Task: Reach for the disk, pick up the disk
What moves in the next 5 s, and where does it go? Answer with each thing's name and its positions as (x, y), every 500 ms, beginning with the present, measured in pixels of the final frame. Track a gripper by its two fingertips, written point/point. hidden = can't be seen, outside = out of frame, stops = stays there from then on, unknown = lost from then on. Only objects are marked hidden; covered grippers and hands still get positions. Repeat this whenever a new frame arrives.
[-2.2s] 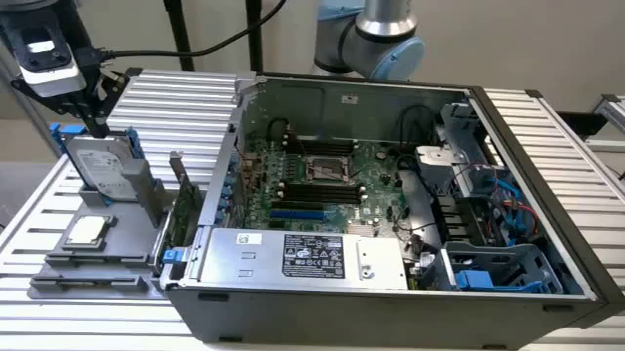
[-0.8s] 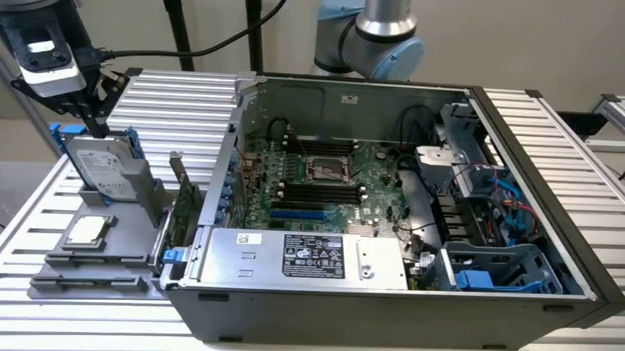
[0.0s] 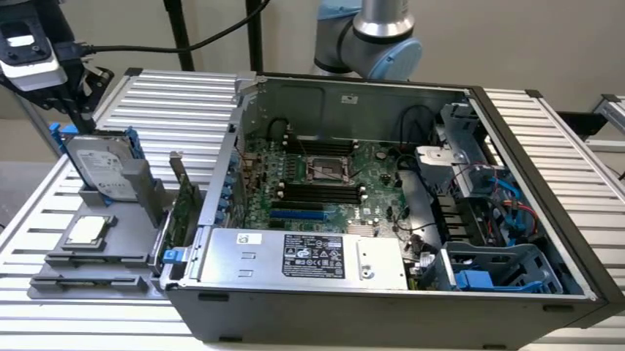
black two-finger gripper: (86, 134)/(92, 133) (77, 130)/(83, 129) (72, 128)/(78, 127) stops

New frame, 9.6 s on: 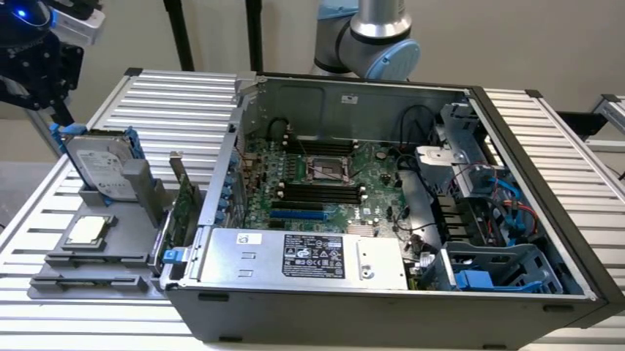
black two-finger gripper: (65, 126)/(70, 123) (65, 126)/(70, 122) (64, 125)/(69, 121) (64, 125)/(68, 121) (64, 124)/(69, 120) (64, 123)/(69, 118) (64, 122)/(69, 117) (60, 126)/(73, 114) (59, 131)/(76, 113) (61, 137)/(80, 114) (64, 143)/(83, 120)

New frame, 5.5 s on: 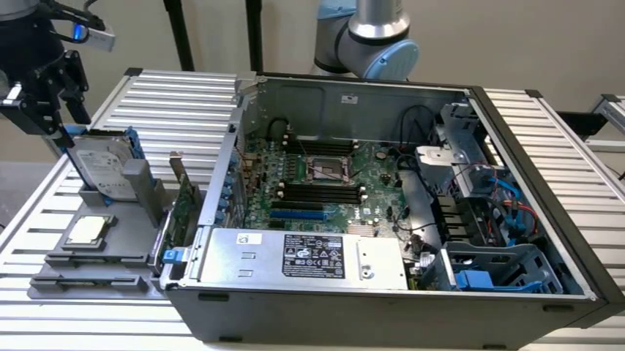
black two-finger gripper: (66, 147)/(85, 124) (70, 152)/(88, 129) (72, 156)/(90, 133) (73, 158)/(90, 135) (75, 159)/(90, 137) (76, 158)/(89, 139) (77, 158)/(88, 141) (78, 157)/(87, 143) stops

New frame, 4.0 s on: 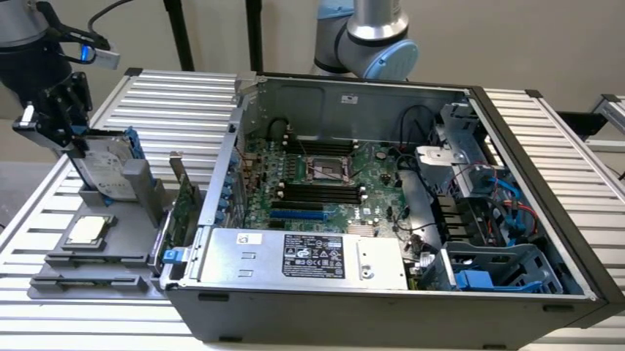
hard disk in blue caddy: (106, 166) (106, 166) (106, 167) (106, 167) (106, 168) (106, 168) (106, 168) (106, 168) (105, 164) (103, 158) (99, 147)
black two-finger gripper: (79, 157)/(86, 145) (79, 158)/(85, 146) (78, 158)/(85, 147) (78, 159)/(84, 147) (77, 160)/(84, 148) (77, 160)/(84, 148) (77, 160)/(84, 148) (77, 160)/(84, 148) (75, 156)/(82, 144) (71, 149)/(78, 137) (65, 137)/(72, 125)

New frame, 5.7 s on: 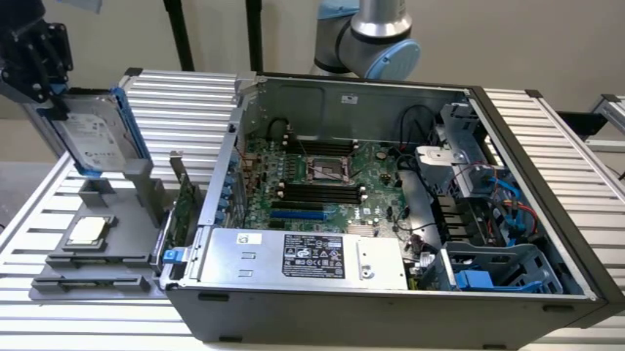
hard disk in blue caddy: (96, 132) (98, 119) (105, 106) (113, 92) (125, 78) (138, 68) (154, 64) (171, 61) (189, 59) (208, 59) (226, 60)
black two-finger gripper: (59, 119)/(65, 107) (59, 106)/(66, 94) (64, 91)/(71, 80) (72, 76)/(78, 64) (85, 61)/(90, 50) (98, 50)/(103, 39) (116, 46)/(121, 36) (134, 42)/(139, 32) (153, 39)/(157, 29) (172, 38)/(176, 27) (193, 39)/(196, 29)

